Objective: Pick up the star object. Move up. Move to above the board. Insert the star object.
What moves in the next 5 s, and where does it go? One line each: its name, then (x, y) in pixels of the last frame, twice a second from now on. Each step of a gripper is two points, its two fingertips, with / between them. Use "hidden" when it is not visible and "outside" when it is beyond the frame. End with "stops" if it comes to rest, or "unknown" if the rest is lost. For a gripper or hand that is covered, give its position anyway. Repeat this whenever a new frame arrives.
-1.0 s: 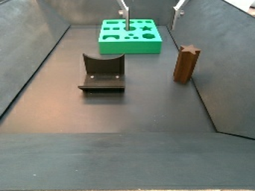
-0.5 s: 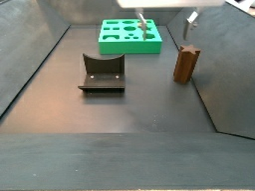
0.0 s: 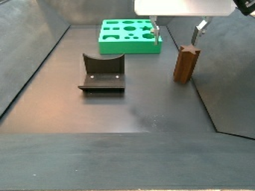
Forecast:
brown star peg: (186, 65) (186, 65) (186, 65) (186, 65) (185, 65) (184, 65) (184, 61) (187, 49) (190, 34) (196, 13) (200, 0)
gripper: (158, 44)/(190, 44) (171, 46)/(201, 47) (175, 50)/(205, 52) (170, 59)/(198, 60) (178, 62)/(190, 62) (178, 60)/(191, 61) (178, 57)/(191, 57) (182, 44)/(195, 44) (184, 28)/(198, 29) (189, 7)/(204, 9) outside

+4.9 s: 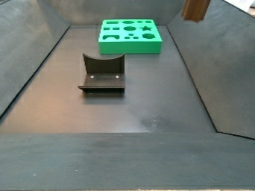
brown star peg: (200, 0) hidden hidden hidden hidden hidden (149, 0) (147, 1) (148, 6) (148, 10) (147, 13)
gripper: outside outside outside outside outside outside outside outside (146, 4)/(154, 6) (145, 8)/(152, 9) (145, 9)/(152, 10)

